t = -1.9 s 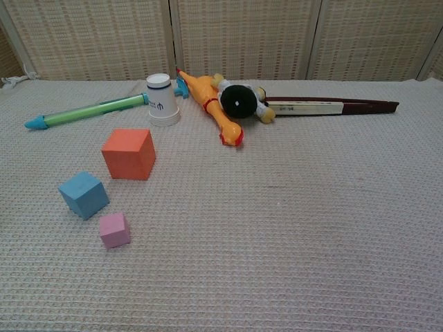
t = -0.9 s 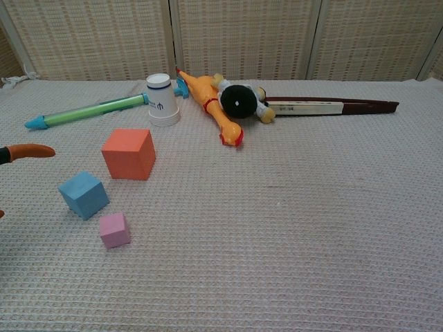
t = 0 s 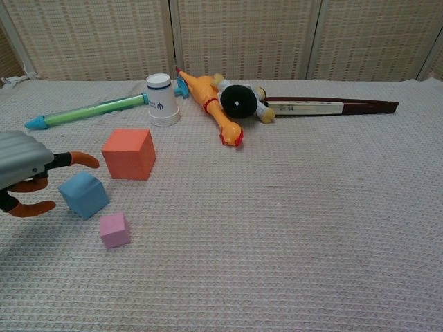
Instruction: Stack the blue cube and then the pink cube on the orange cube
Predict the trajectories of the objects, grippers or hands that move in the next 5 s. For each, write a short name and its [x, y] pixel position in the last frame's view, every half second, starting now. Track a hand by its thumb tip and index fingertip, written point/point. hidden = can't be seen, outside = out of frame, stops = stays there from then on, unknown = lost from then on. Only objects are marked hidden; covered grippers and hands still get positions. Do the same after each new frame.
blue cube: [84, 195] [84, 195] [84, 190] [82, 174] [87, 140] [110, 117] [119, 118] [127, 122] [129, 127] [130, 129] [132, 129]
left robot hand: [55, 204]/[98, 166] [64, 204]/[103, 172] [65, 198]/[98, 169] [63, 179]/[89, 151] [71, 141]/[89, 116] [101, 116]/[112, 94] [113, 119]/[122, 97] [121, 124]/[130, 101] [124, 129]/[133, 106] [125, 131]/[136, 104] [125, 131]/[140, 96]

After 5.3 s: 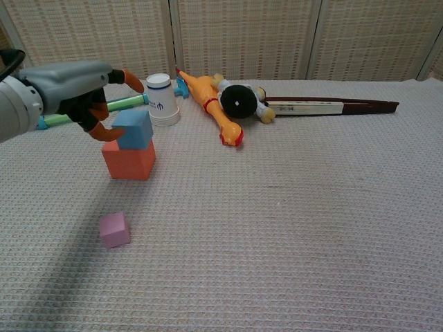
pink cube: [115, 230] [115, 230] [115, 230] [115, 230] [113, 227] [106, 215] [96, 149] [114, 121] [122, 108] [126, 106] [129, 107]
left robot hand: [124, 131]/[142, 92] [74, 241]/[112, 191] [93, 252]/[125, 203] [108, 245]/[130, 205] [109, 239]/[126, 207] [101, 228]/[116, 202] [89, 161]/[109, 137] [106, 130]/[127, 111] [114, 116]/[134, 99] [119, 113]/[138, 97] [123, 113]/[143, 97]

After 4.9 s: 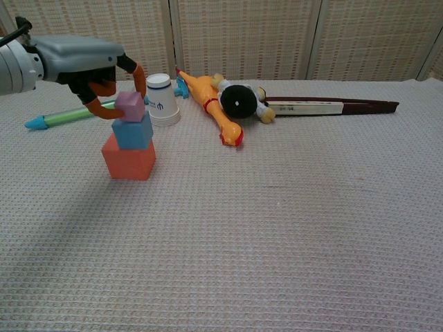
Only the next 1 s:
left robot hand: [123, 113]/[142, 98] [122, 114]/[146, 95] [118, 113]/[152, 84]

